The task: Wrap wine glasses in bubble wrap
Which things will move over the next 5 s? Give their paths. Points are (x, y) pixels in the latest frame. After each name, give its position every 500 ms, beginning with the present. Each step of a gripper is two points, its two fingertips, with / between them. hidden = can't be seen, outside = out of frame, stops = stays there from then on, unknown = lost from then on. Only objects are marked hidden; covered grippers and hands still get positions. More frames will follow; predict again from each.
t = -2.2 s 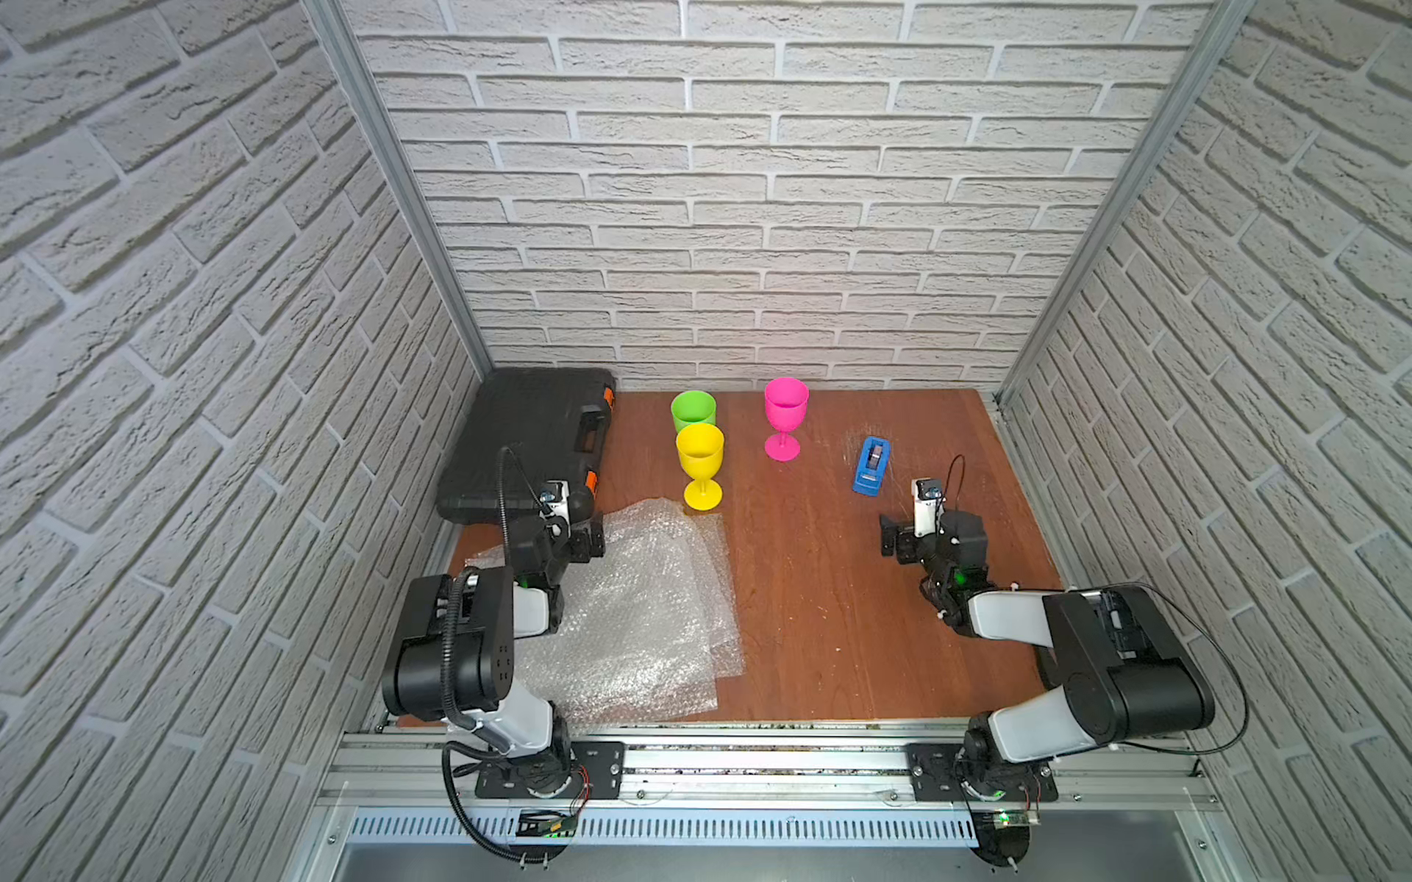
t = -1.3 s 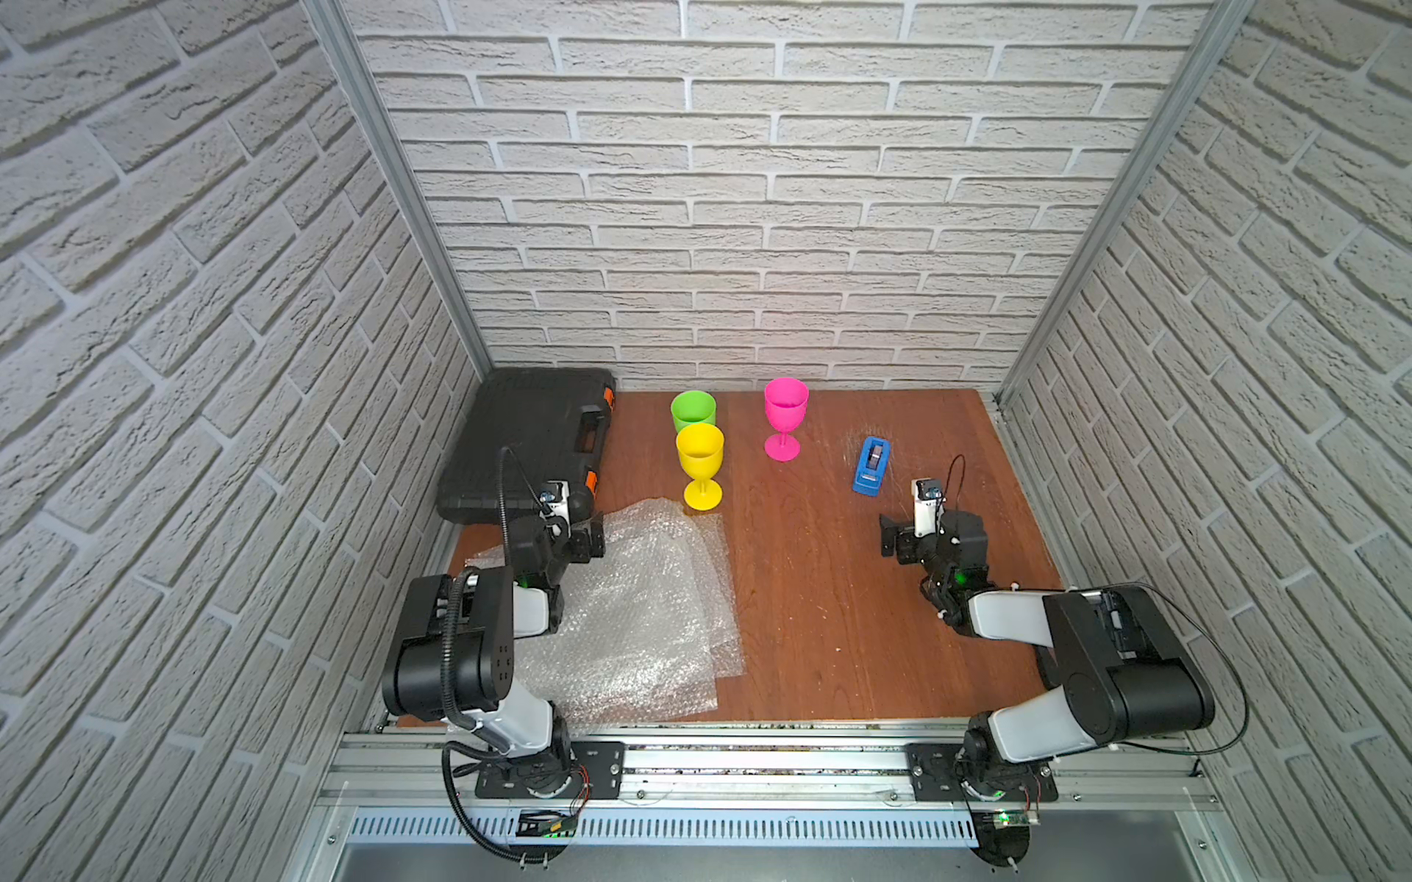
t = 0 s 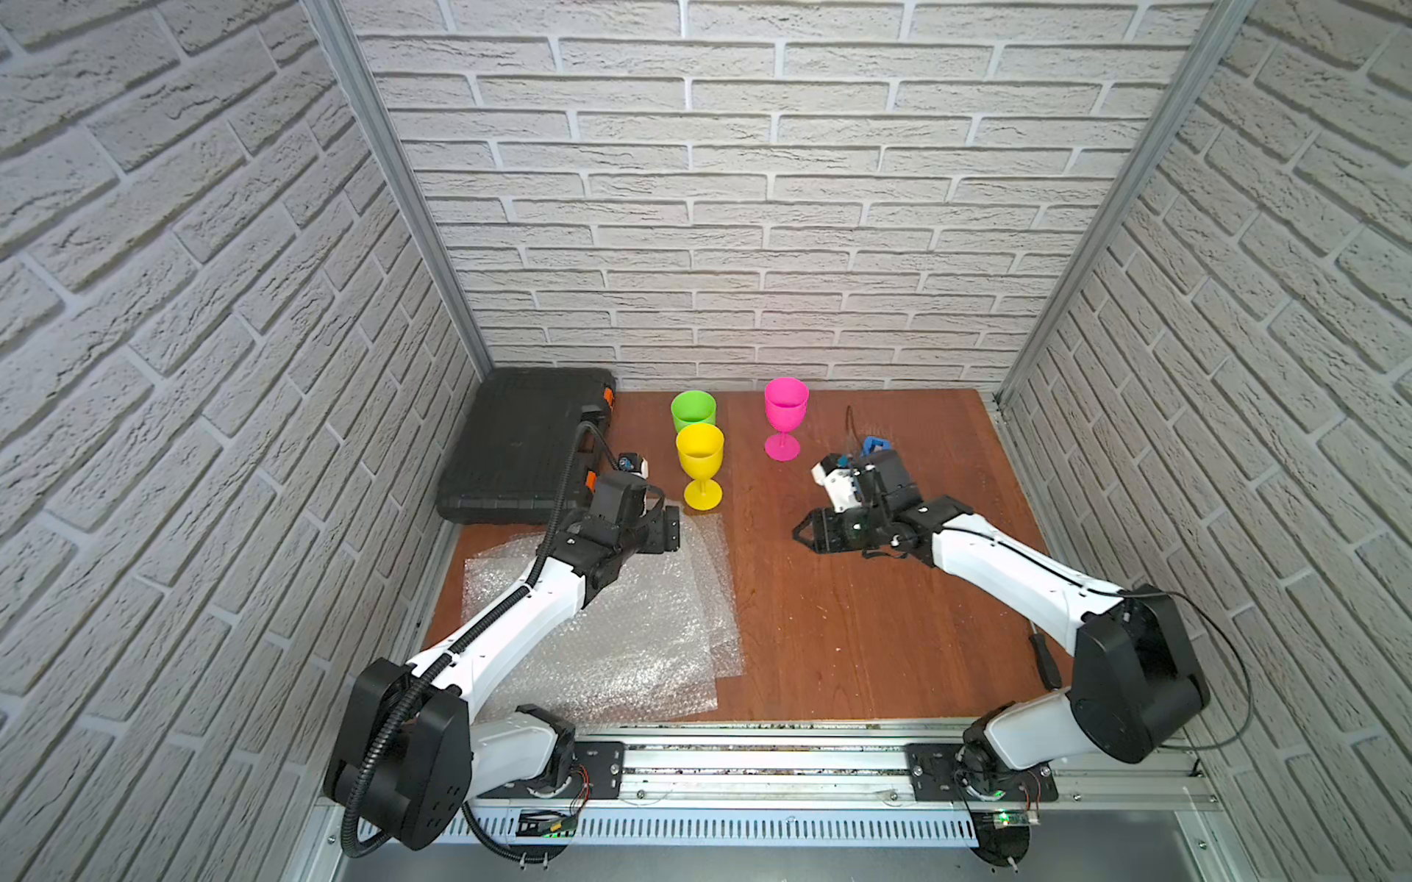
bubble wrap sheet: (611, 604) (611, 604) (611, 604) (611, 604) (622, 602) (711, 590) (821, 576) (904, 564) (885, 566) (846, 574) (838, 579)
stack of bubble wrap sheets: (607, 617) (607, 617) (607, 617) (607, 617) (607, 617) (603, 615) (602, 611) (603, 608) (580, 612) (536, 618) (525, 622)
robot's left gripper: (625, 516)/(674, 516) (590, 541)/(635, 524) (590, 549)/(634, 533) (591, 552)/(636, 536) (590, 553)/(635, 537) (605, 534)/(649, 521) (675, 556)/(713, 549) (740, 591)/(775, 587) (696, 604)/(731, 596) (638, 607)/(678, 599) (676, 583)/(716, 577)
robot's right gripper: (794, 535)/(812, 533) (690, 599)/(702, 596) (691, 604)/(706, 601) (684, 605)/(700, 602) (687, 597)/(687, 597) (744, 549)/(744, 549) (908, 541)/(908, 541) (973, 520)/(973, 520) (951, 525)/(952, 525) (895, 555)/(895, 555) (884, 573)/(884, 573)

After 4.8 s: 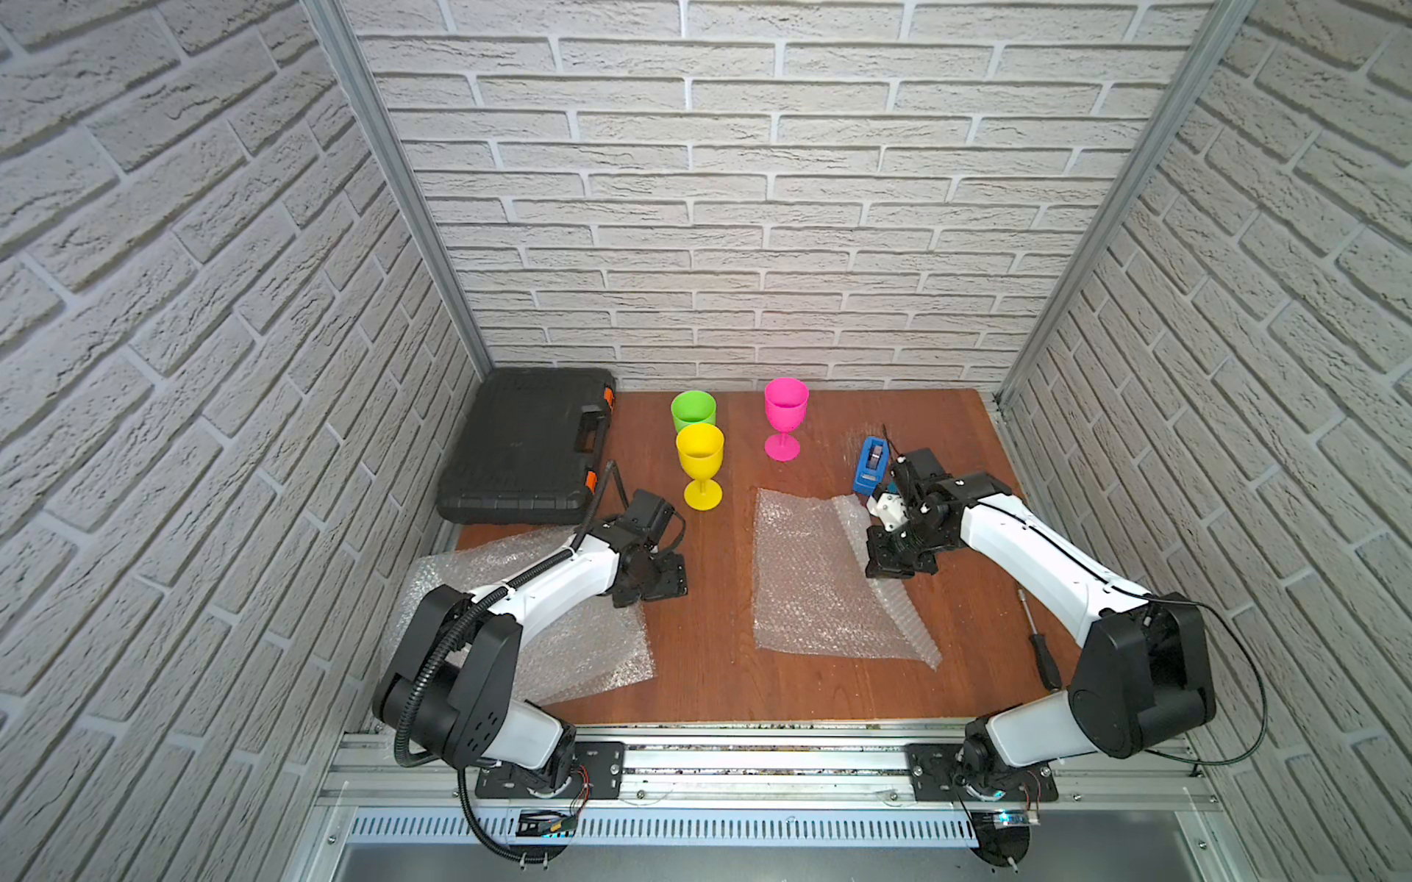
bubble wrap sheet: (834, 578) (845, 582) (845, 582) (805, 584) (790, 596) (787, 597) (781, 594) (776, 596) (782, 599) stops
robot's left gripper: (642, 595)/(682, 588) (731, 566)/(767, 565) (765, 572)/(771, 572) (713, 568)/(714, 568) (677, 604)/(678, 604) (683, 604)/(690, 603) (667, 583)/(693, 581) (659, 597)/(687, 592) (684, 611)/(711, 606) (646, 596)/(688, 587) (603, 566)/(646, 552)
robot's right gripper: (868, 574)/(868, 574) (901, 570)/(901, 570) (901, 570)/(901, 570) (886, 560)/(886, 560) (870, 569)/(870, 569) (887, 572)/(889, 572) (890, 554)/(917, 551) (830, 514)/(869, 513) (809, 523)/(839, 524) (813, 559)/(842, 561) (744, 517)/(782, 501)

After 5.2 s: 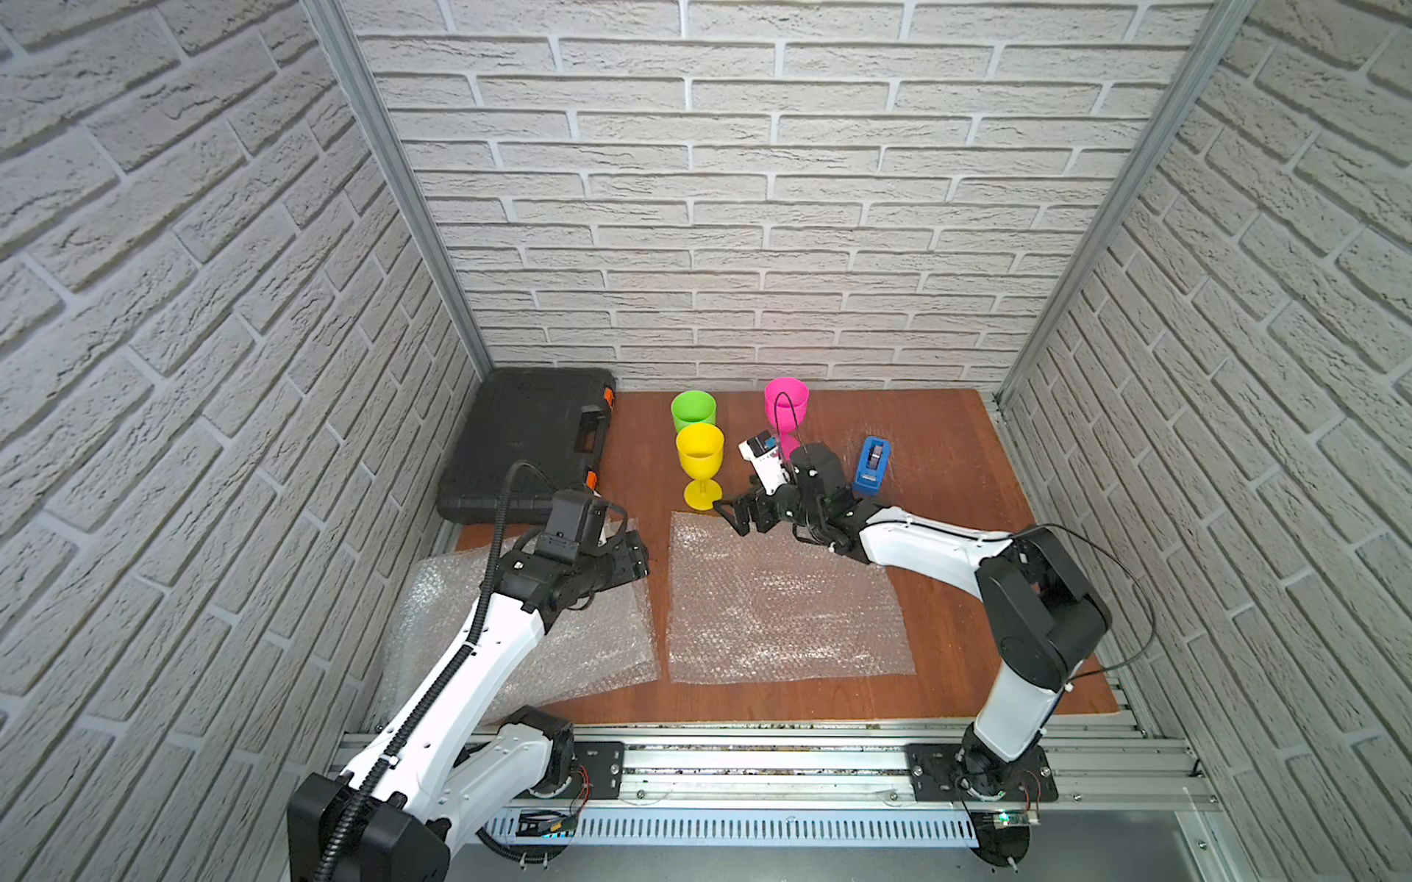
yellow wine glass: (702, 463) (702, 463) (701, 463) (705, 470) (732, 495) (759, 520) (777, 552) (759, 596) (748, 605) (733, 603) (738, 595)
robot's left gripper: (602, 568)/(645, 553) (601, 572)/(645, 557) (599, 575)/(643, 560) (599, 576)/(642, 561) (628, 578)/(667, 565) (669, 599)/(701, 592) (699, 594)/(729, 588) (680, 604)/(700, 597) (700, 600)/(711, 596) stops
robot's right gripper: (717, 502)/(751, 479) (692, 487)/(725, 460) (678, 462)/(707, 435) (681, 458)/(705, 436) (697, 434)/(724, 409) (734, 473)/(761, 454) (760, 520)/(789, 514) (728, 568)/(759, 573) (727, 573)/(758, 579) (720, 560)/(762, 568) (764, 567)/(784, 570)

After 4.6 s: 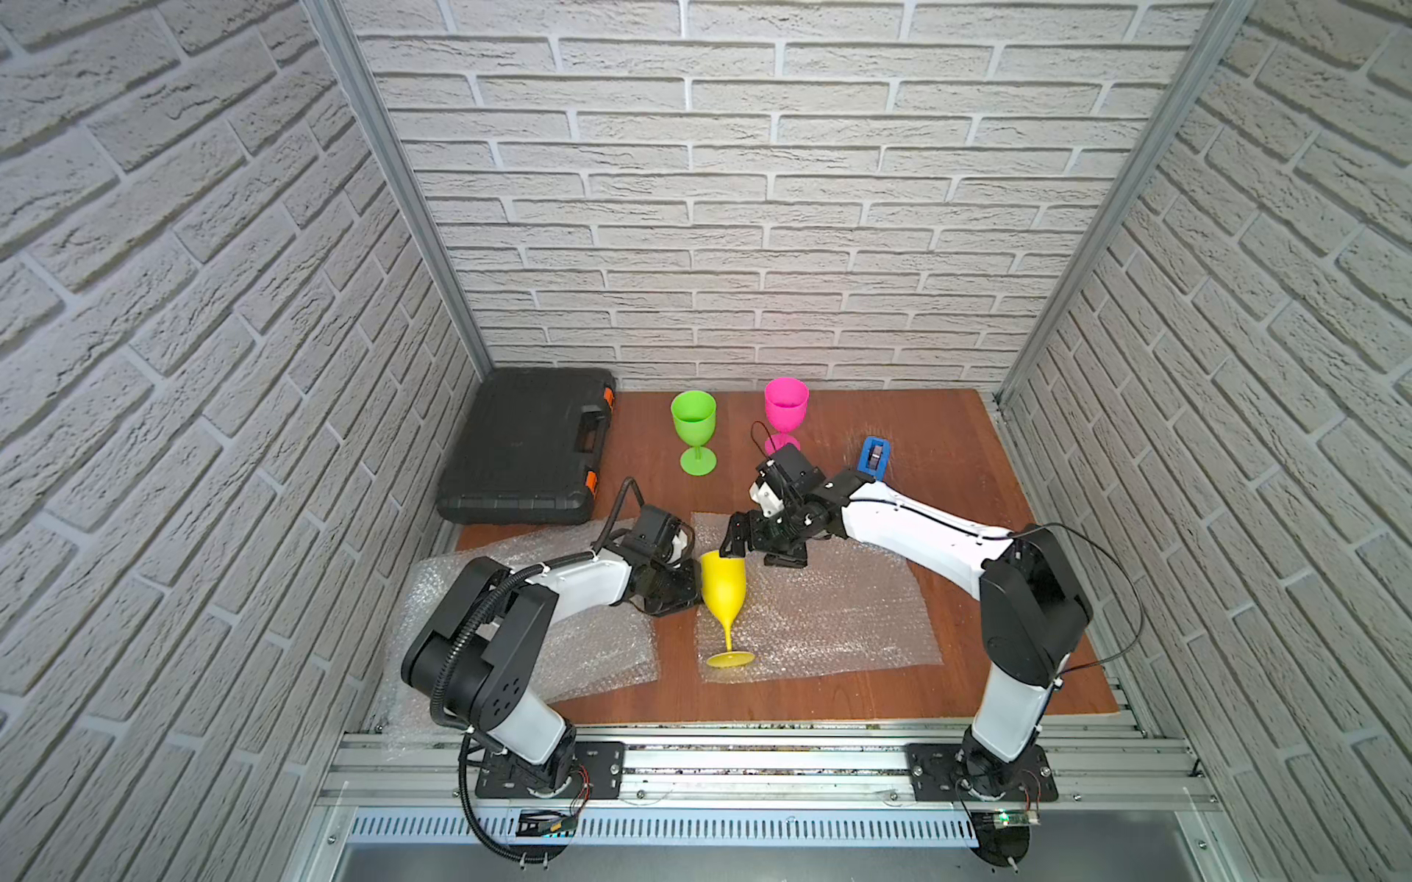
yellow wine glass: (726, 602) (741, 594) (751, 585) (754, 580) (757, 580) (757, 580) (755, 580) (762, 576) (773, 578) (777, 581) (766, 582)
robot's left gripper: (702, 600)/(703, 600) (702, 587)/(703, 586) (722, 561)/(723, 561) (751, 551)/(752, 551) (768, 557)/(769, 557) (769, 557)/(770, 557) (769, 557)/(770, 557) (739, 553)/(770, 550) (743, 543)/(792, 547) (759, 552)/(803, 557) (758, 556)/(792, 553)
robot's right gripper: (723, 553)/(764, 561) (772, 583)/(789, 585) (772, 588)/(785, 590) (771, 580)/(783, 583) (790, 579)/(802, 582) (765, 536)/(781, 543) (771, 543)/(775, 545) (792, 544)/(792, 544) (806, 551)/(806, 551) (813, 554)/(813, 554) (818, 565)/(828, 569)

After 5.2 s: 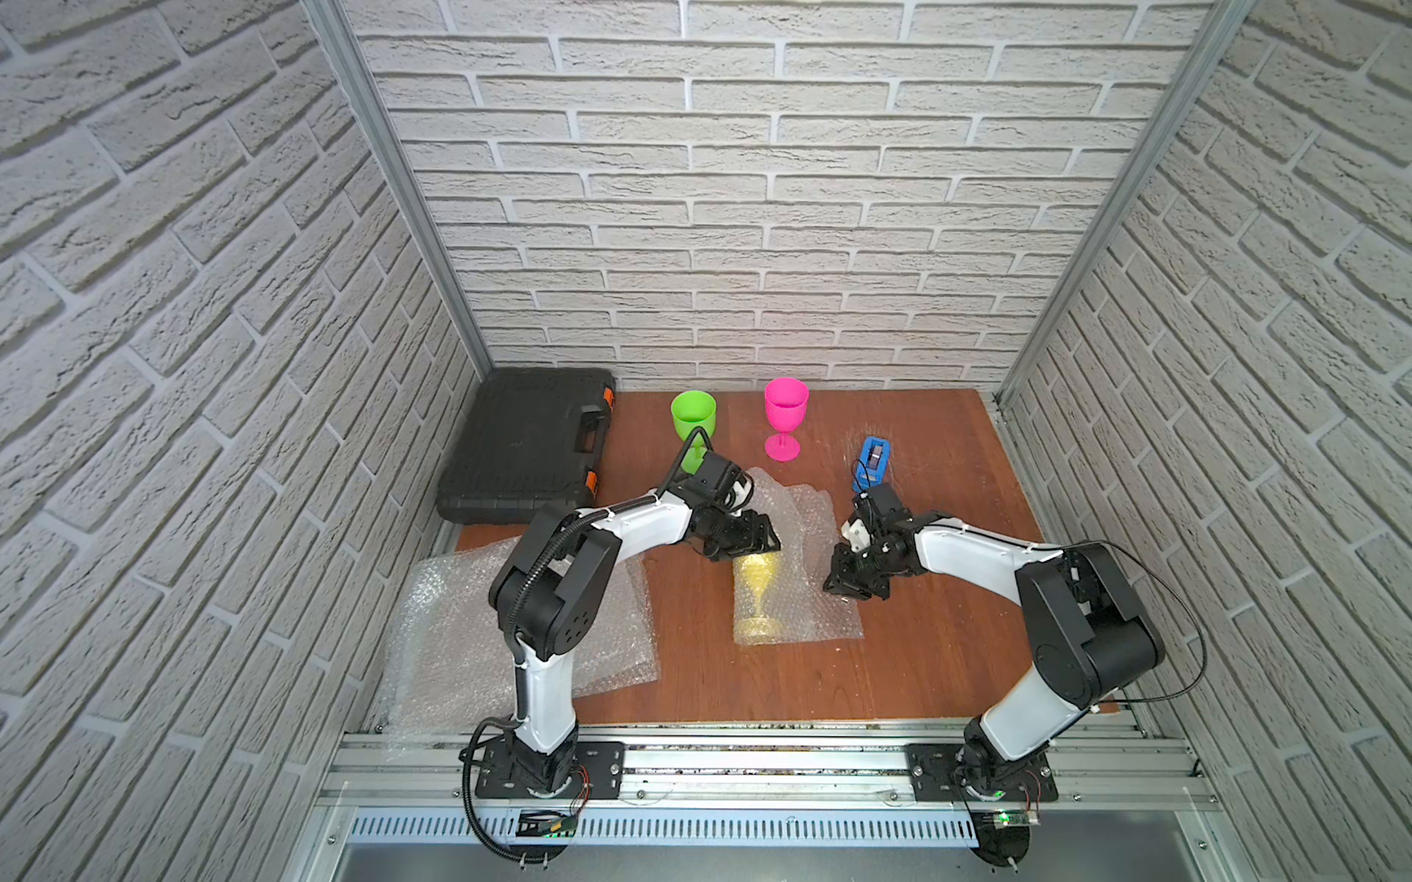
robot's left gripper: (748, 554)/(779, 548) (742, 553)/(771, 544) (742, 553)/(768, 542) (741, 552)/(766, 541) (740, 549)/(770, 542) (740, 550)/(770, 542) (737, 548)/(768, 542) (736, 548)/(768, 543) (735, 548)/(768, 543) (733, 548)/(770, 543) (715, 548)/(765, 544)
robot's right gripper: (825, 588)/(831, 591) (828, 594)/(833, 596) (795, 583)/(800, 584) (770, 608)/(774, 609) (796, 594)/(800, 595) (772, 545)/(776, 547) (761, 519)/(764, 520) (783, 502)/(795, 507) (769, 583)/(790, 588) stops

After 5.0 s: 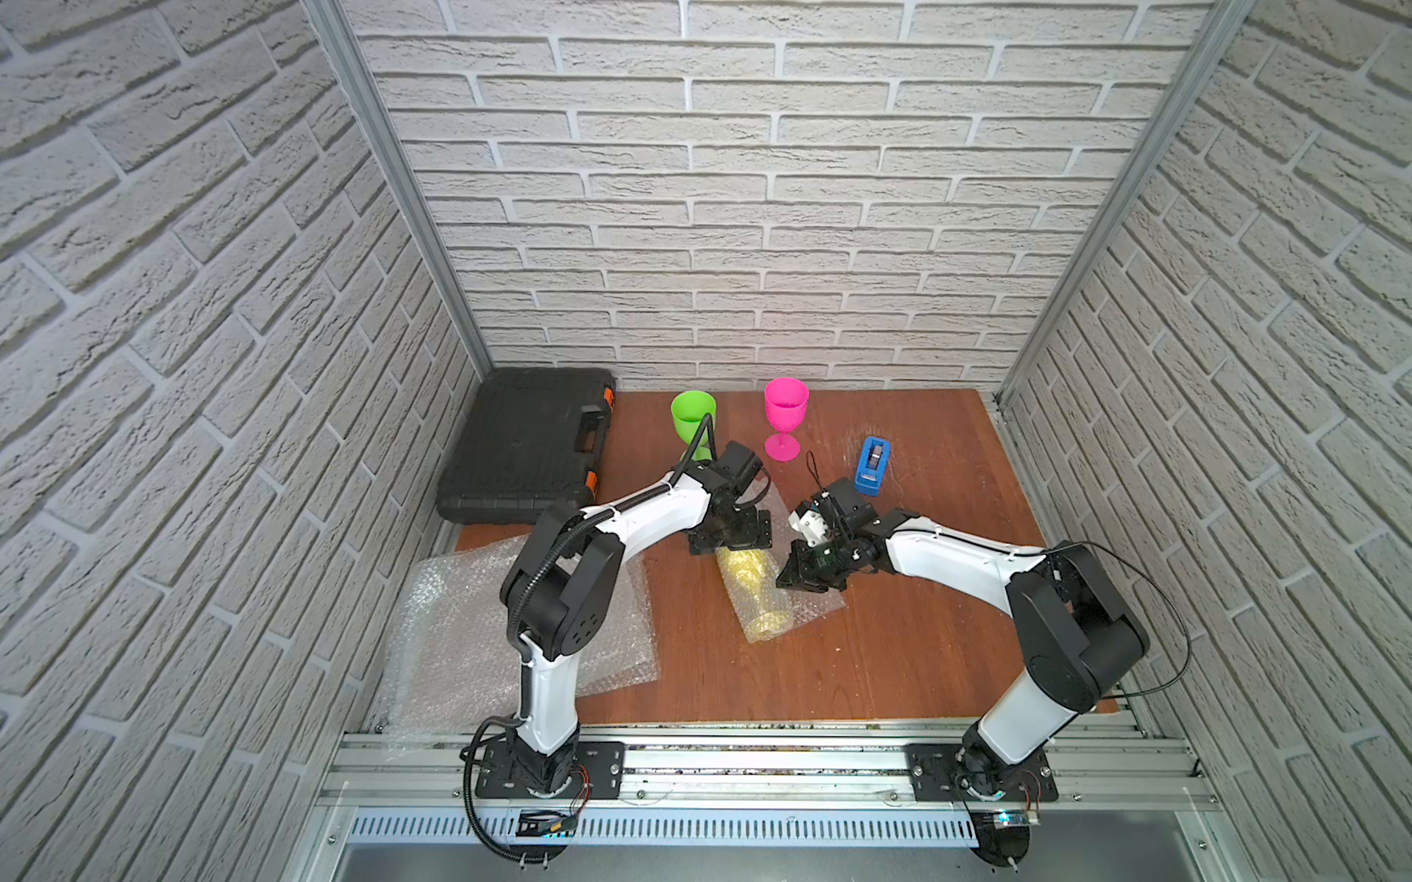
bubble wrap sheet: (777, 564) (777, 562) (779, 558) (771, 555) (764, 555) (754, 562) (747, 567) (744, 567) (739, 571) (735, 582) (746, 582)
robot's left gripper: (715, 548)/(765, 544) (701, 551)/(751, 538) (715, 556)/(759, 537) (727, 545)/(767, 530) (729, 541)/(765, 535) (720, 550)/(758, 549) (719, 550)/(757, 549) (719, 550)/(757, 549) (711, 551)/(756, 549) (683, 534)/(734, 527) (651, 537)/(696, 529)
robot's right gripper: (778, 583)/(782, 584) (783, 583)/(786, 584) (785, 583)/(790, 584) (807, 561)/(816, 564) (796, 564)/(824, 571) (772, 573)/(801, 584) (749, 580)/(777, 593) (734, 584)/(761, 591) (750, 595)/(754, 596) (766, 606)/(767, 606) (789, 599)/(790, 598)

